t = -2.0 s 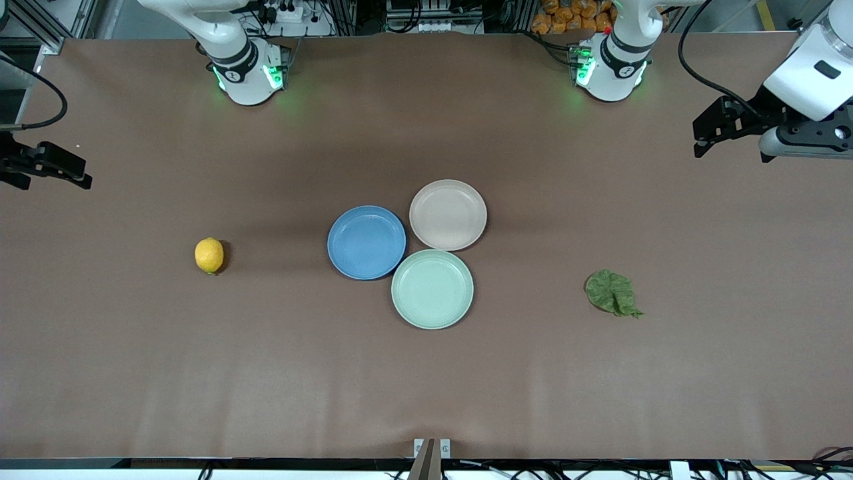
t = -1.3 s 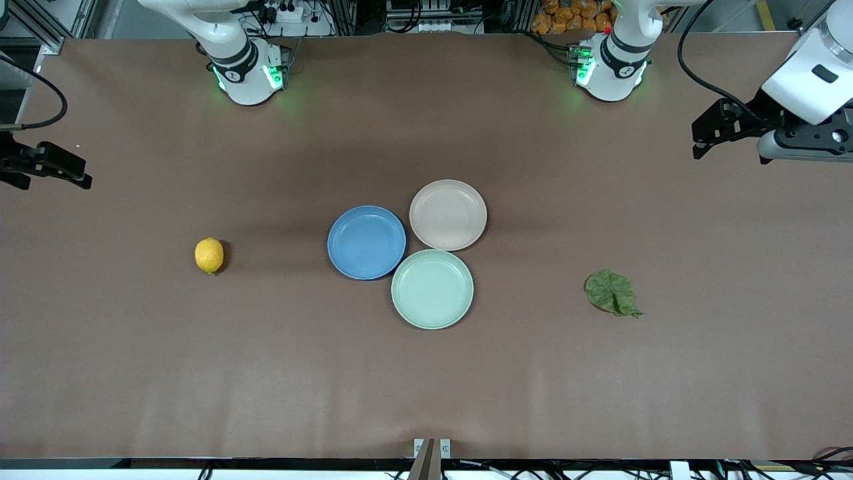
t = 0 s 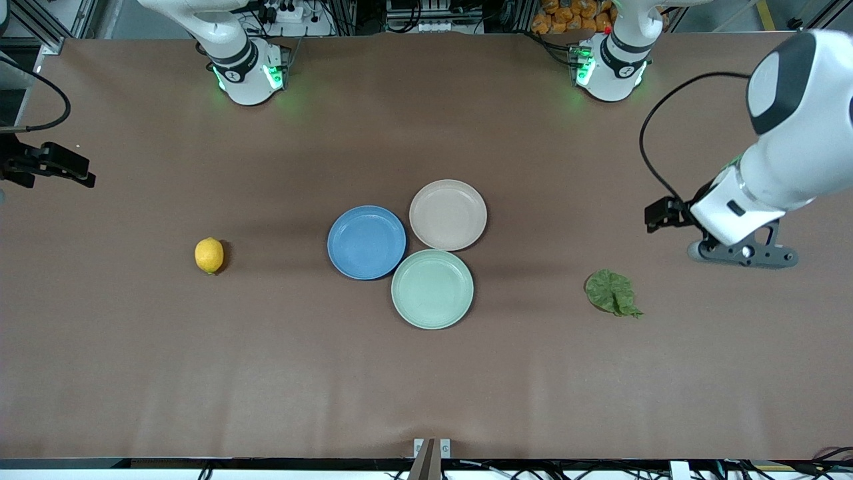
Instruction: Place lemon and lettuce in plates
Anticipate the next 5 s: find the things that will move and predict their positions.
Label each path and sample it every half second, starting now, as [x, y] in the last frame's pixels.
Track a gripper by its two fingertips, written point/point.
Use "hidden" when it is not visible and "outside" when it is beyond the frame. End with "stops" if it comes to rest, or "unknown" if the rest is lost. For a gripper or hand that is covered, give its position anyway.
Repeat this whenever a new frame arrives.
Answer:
green lettuce leaf: [612, 293] [612, 293] [612, 293] [612, 293] [612, 293] [612, 293] [612, 293] [612, 293] [612, 293] [606, 290] [591, 274]
robot's left gripper: [651, 230]/[702, 235] [635, 265]/[681, 269] [625, 281]/[668, 285] [640, 300]/[679, 301] [623, 313]/[656, 302] [602, 312]/[635, 299] [600, 309]/[632, 297] [601, 308]/[626, 299] [614, 307]/[616, 306] [604, 308]/[606, 307] [591, 295]/[593, 294]
robot's right gripper: [37, 183]/[92, 182] [60, 197]/[112, 196] [80, 213]/[130, 213] [103, 226]/[148, 226] [121, 234]/[164, 235] [140, 241]/[180, 241] [158, 240]/[196, 242] [165, 242]/[202, 245] [180, 248]/[214, 251] [185, 251]/[219, 254] [194, 254]/[227, 258]

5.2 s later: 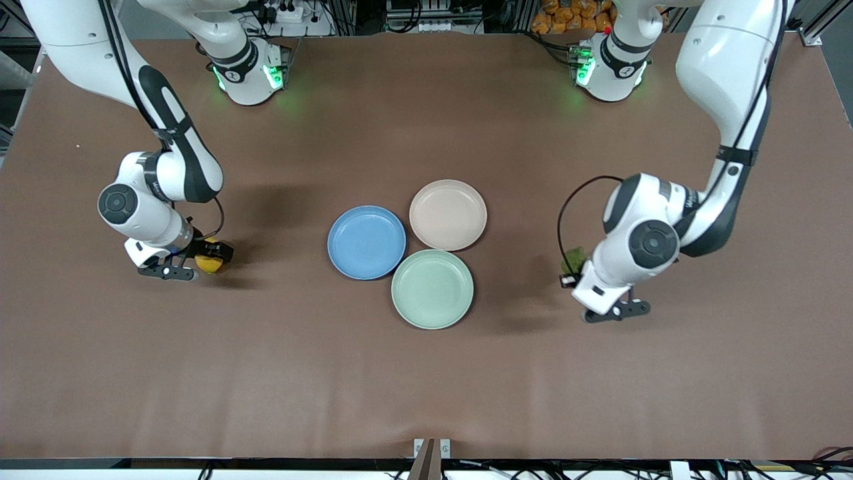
yellow lemon: [209, 255] [209, 255] [210, 255] [210, 255] [211, 255] [215, 256] [231, 256] [260, 253] [302, 248] [333, 241] [356, 239]
green lettuce leaf: [585, 268] [572, 236] hidden hidden hidden hidden hidden [436, 215] stops
robot's left gripper: [578, 286]/[580, 285] [563, 252]/[565, 252] [526, 229]/[528, 228] [487, 207]/[489, 206] [457, 193]/[459, 193] [446, 203]/[448, 203] [433, 211]/[458, 206] [439, 226]/[474, 217] [471, 256]/[507, 245] [508, 275]/[546, 264] [558, 267]/[600, 257]
robot's right gripper: [194, 255]/[227, 258] [198, 256]/[230, 260] [201, 257]/[229, 260] [206, 258]/[226, 260] [206, 258]/[226, 260] [211, 259]/[231, 261] [223, 260]/[244, 260] [254, 259]/[275, 258] [296, 250]/[318, 250] [327, 238]/[350, 238] [347, 238]/[369, 238]

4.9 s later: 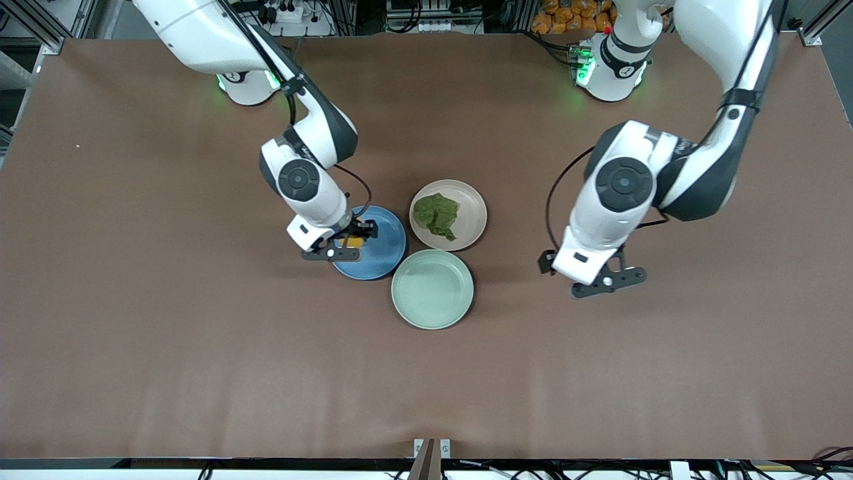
robot's left gripper: [551, 271]/[592, 260] [590, 239]/[634, 237] [617, 214]/[662, 212] [640, 209]/[689, 206] [657, 181]/[711, 184] [675, 162]/[733, 165] stops
robot's right gripper: [343, 238]/[364, 238] [356, 239]/[377, 237] [356, 243]/[376, 241] [356, 247]/[378, 245] [349, 248]/[382, 245] [344, 253]/[377, 251] [344, 254]/[378, 254] [323, 263]/[360, 263] [264, 280]/[303, 276] [225, 286]/[264, 284] [191, 291]/[231, 287]

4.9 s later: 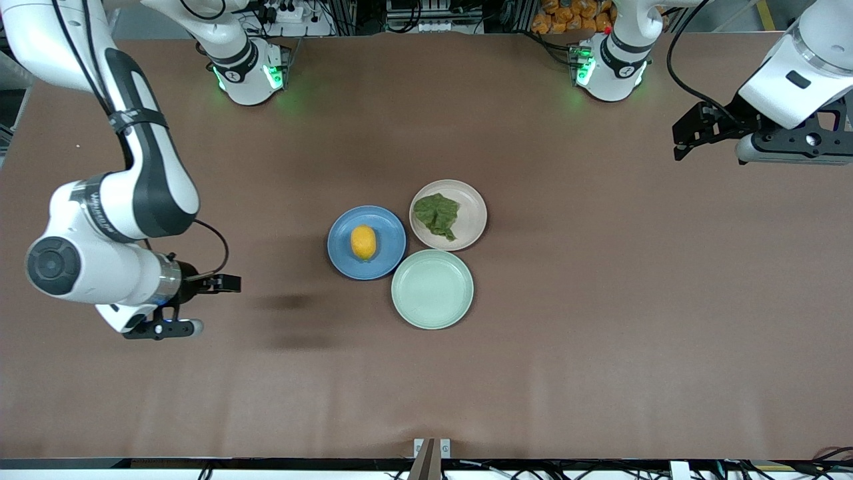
robot's right gripper: [198, 290]/[238, 287] [154, 290]/[195, 285] [118, 283]/[162, 280] [99, 278]/[147, 275] [80, 259]/[131, 256] [69, 232]/[122, 229] [51, 196]/[106, 193] [48, 178]/[104, 175] [44, 169]/[100, 167] [44, 189]/[101, 188] [40, 189]/[97, 188]

